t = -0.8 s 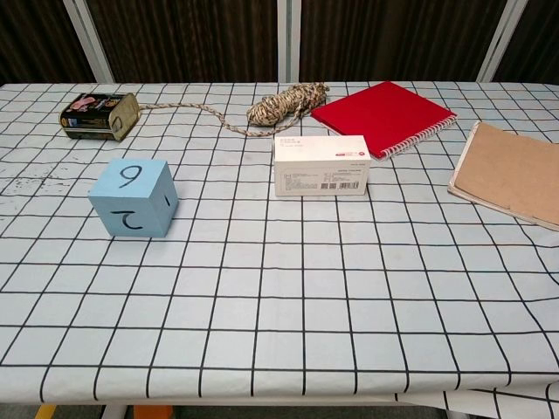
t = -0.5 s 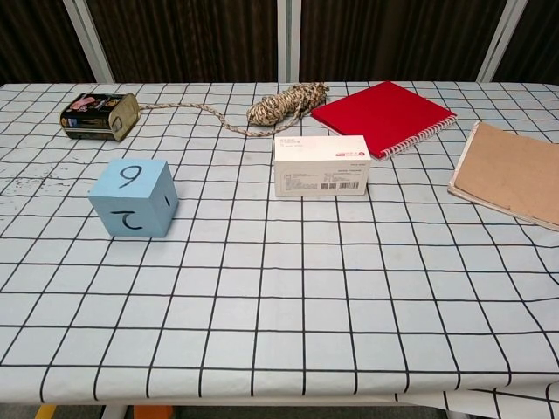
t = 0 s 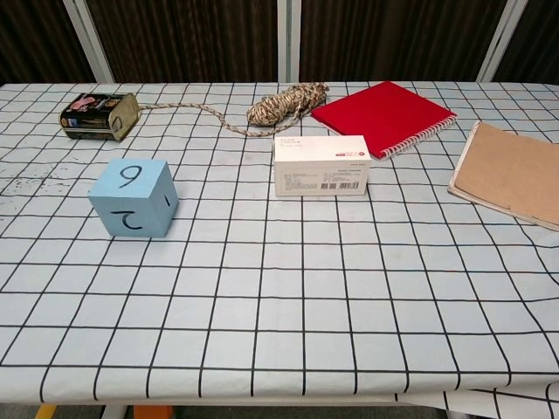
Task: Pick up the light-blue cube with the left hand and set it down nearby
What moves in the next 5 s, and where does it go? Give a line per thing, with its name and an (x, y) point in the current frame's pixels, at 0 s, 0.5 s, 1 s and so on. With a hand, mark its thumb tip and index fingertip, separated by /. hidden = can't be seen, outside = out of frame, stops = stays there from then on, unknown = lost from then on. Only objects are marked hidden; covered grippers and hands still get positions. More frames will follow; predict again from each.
light-blue numbered cube: (134, 197) (134, 197) (134, 197) (134, 197) (136, 194) (142, 187) (151, 181) (152, 178) (139, 172) (127, 165) (112, 162)
left robot hand: outside outside (2, 262)/(76, 230) (47, 246)/(114, 220) (79, 227)/(140, 207) (95, 208)/(152, 194) (119, 191)/(172, 182) (138, 174)/(185, 169) (135, 152)/(171, 155) (121, 132)/(150, 140) (92, 121)/(119, 130)

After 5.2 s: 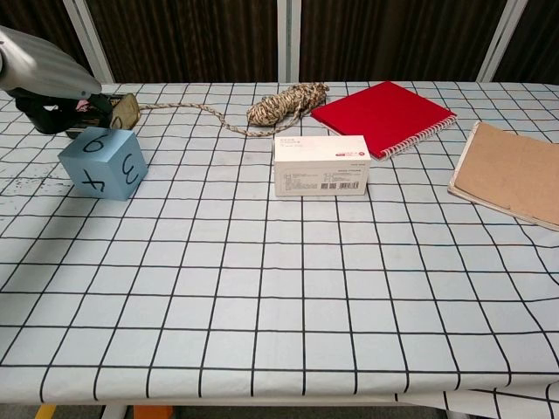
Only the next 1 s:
left robot hand: (77, 118)/(104, 127) (64, 112)/(83, 127) outside

